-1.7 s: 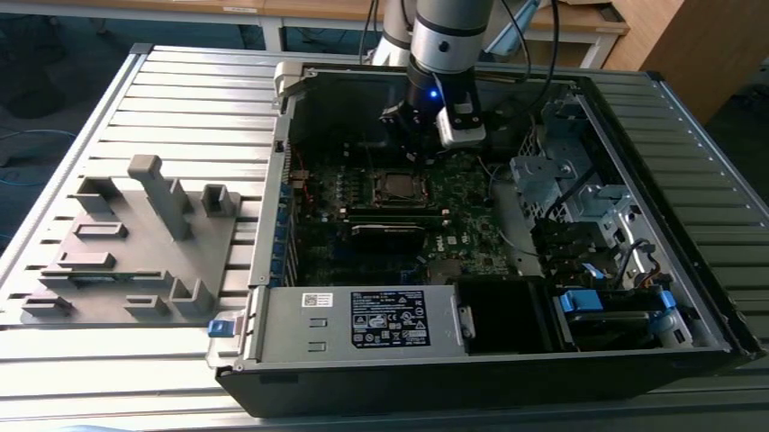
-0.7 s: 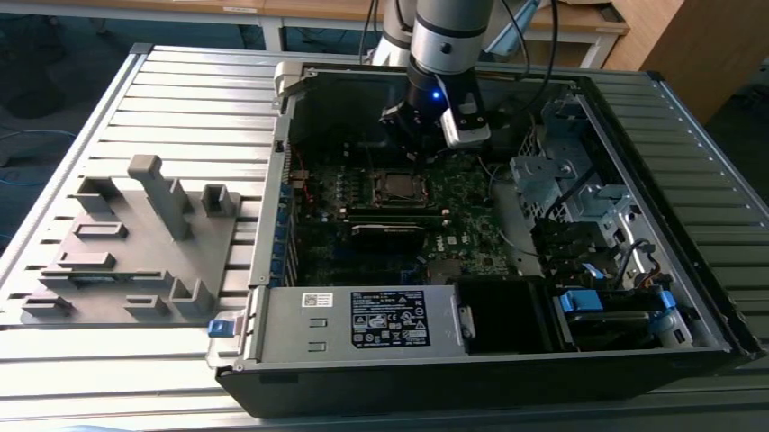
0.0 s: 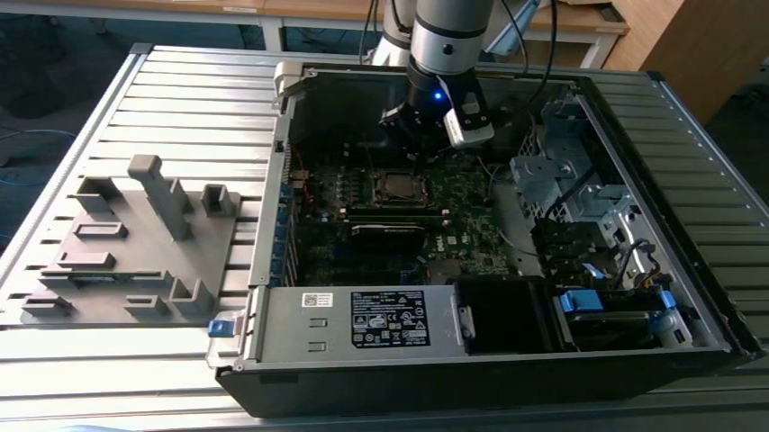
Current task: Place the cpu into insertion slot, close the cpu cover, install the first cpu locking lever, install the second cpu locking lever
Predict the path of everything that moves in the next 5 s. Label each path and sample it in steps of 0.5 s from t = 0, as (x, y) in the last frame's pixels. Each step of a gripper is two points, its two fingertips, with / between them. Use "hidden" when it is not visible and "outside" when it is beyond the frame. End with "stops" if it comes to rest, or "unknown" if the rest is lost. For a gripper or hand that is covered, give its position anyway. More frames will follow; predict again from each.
gripper: (421, 172)/(420, 172) (421, 172)/(421, 172) (421, 172)/(421, 172) (421, 172)/(421, 172) (421, 173)/(420, 173) (419, 173)/(418, 173) (415, 174)/(415, 174) (411, 175)/(411, 175) stops

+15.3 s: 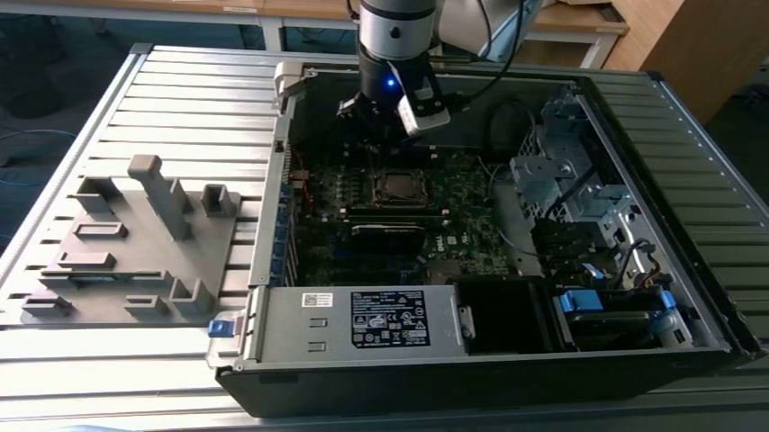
gripper: (387, 166)/(387, 166) (387, 166)/(387, 166) (387, 165)/(387, 165) (386, 166)/(385, 165) (383, 166)/(383, 166) (381, 166)/(380, 166) (380, 164)/(380, 164) (380, 159)/(379, 159) (379, 155)/(379, 155) stops

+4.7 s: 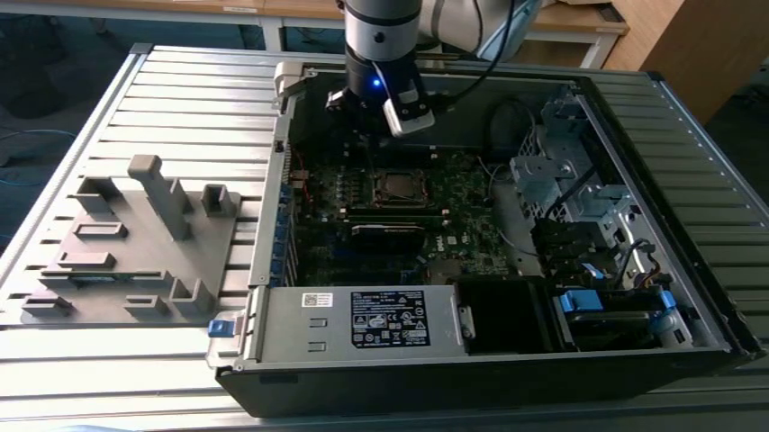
gripper: (377, 154)/(376, 154) (374, 153)/(374, 153) (371, 153)/(370, 153) (367, 153)/(367, 153) (364, 153)/(364, 153) stops

